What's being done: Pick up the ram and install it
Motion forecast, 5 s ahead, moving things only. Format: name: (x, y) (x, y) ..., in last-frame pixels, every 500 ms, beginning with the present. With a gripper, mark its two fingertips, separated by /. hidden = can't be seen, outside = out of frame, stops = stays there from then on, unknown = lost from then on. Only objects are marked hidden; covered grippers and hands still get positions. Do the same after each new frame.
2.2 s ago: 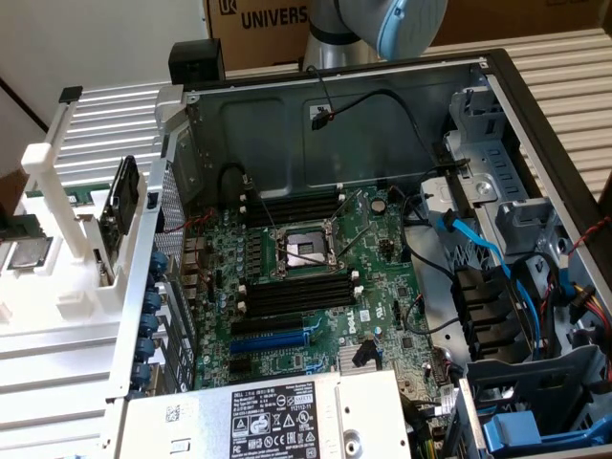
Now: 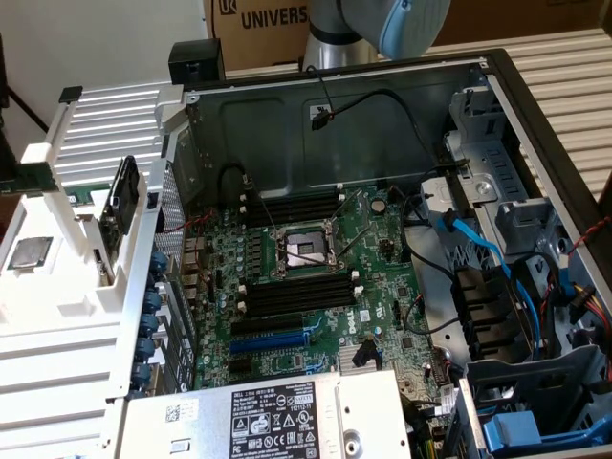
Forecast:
green RAM stick: (4, 180) (20, 161) (36, 143) (53, 133) (72, 127) (90, 123) (113, 120) (140, 117) (168, 114) (192, 112) (214, 110)
robot gripper: (11, 179)/(13, 174) (30, 161)/(32, 157) (48, 144)/(50, 139) (68, 133)/(69, 128) (88, 127)/(89, 122) (108, 122)/(109, 118) (132, 118)/(133, 114) (159, 115)/(159, 110) (187, 112)/(187, 107) (211, 110)/(211, 106) (233, 109)/(233, 104)

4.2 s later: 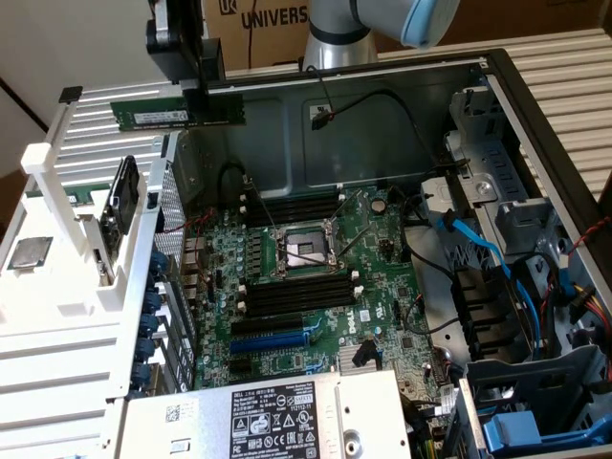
green RAM stick: (179, 113) (201, 111) (223, 110) (246, 112) (263, 117) (273, 130) (277, 146) (281, 155) stops
robot gripper: (198, 111)/(198, 106) (220, 110)/(220, 105) (242, 109)/(242, 104) (265, 110)/(265, 105) (282, 115)/(282, 110) (292, 128)/(292, 123) (296, 145)/(296, 141) (300, 154)/(300, 149) stops

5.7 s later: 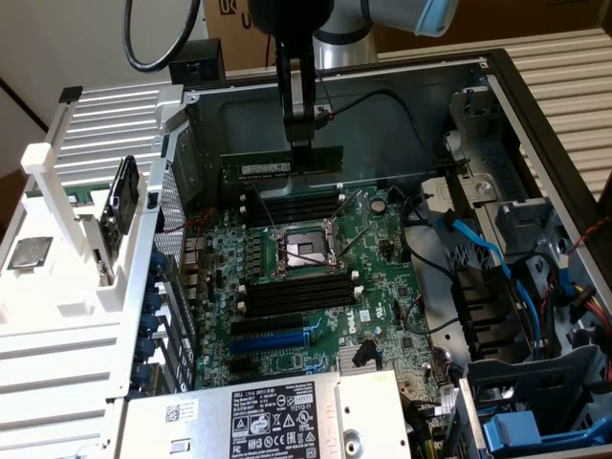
green RAM stick: (283, 164) (283, 169) (284, 175) (286, 184) (288, 192) (290, 201) (292, 209) (292, 216) (293, 223) (294, 228) (296, 232)
robot gripper: (302, 164)/(302, 160) (303, 169)/(303, 164) (304, 175)/(304, 170) (305, 183)/(305, 179) (307, 192)/(307, 187) (309, 201)/(309, 196) (310, 209)/(310, 204) (311, 216)/(311, 211) (311, 223)/(311, 218) (312, 228)/(312, 223) (314, 232)/(314, 228)

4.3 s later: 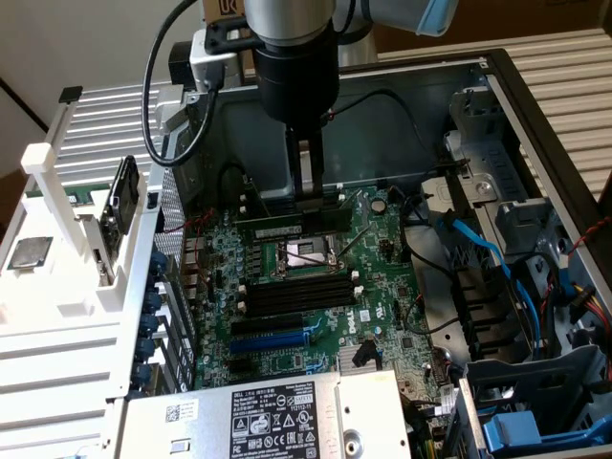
green RAM stick: (294, 227) (295, 231) (297, 235) (298, 239) (300, 243) (300, 248) (300, 253) (300, 258) (300, 263) (300, 267) (299, 268)
robot gripper: (312, 227)/(312, 222) (313, 231)/(313, 226) (315, 235)/(315, 230) (316, 239)/(316, 234) (318, 243)/(318, 238) (319, 248)/(319, 243) (319, 252)/(319, 248) (319, 257)/(319, 252) (319, 262)/(319, 257) (319, 266)/(319, 261) (318, 268)/(318, 263)

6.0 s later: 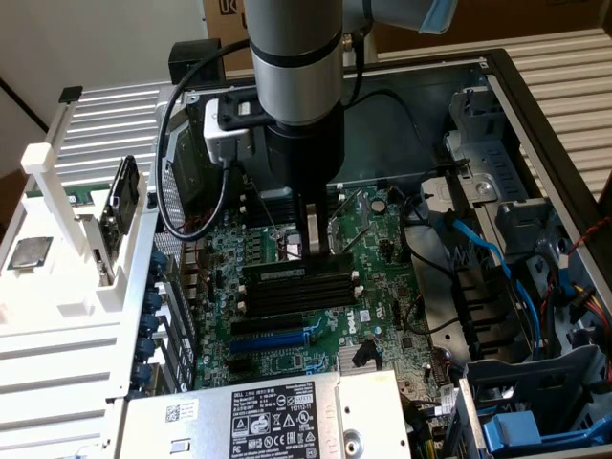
green RAM stick: (298, 271) (298, 273) (299, 275) (300, 278) (300, 281) stops
robot gripper: (318, 270)/(318, 265) (317, 273)/(317, 268) (318, 275)/(318, 270) (318, 278)/(318, 273) (318, 281)/(318, 276) stops

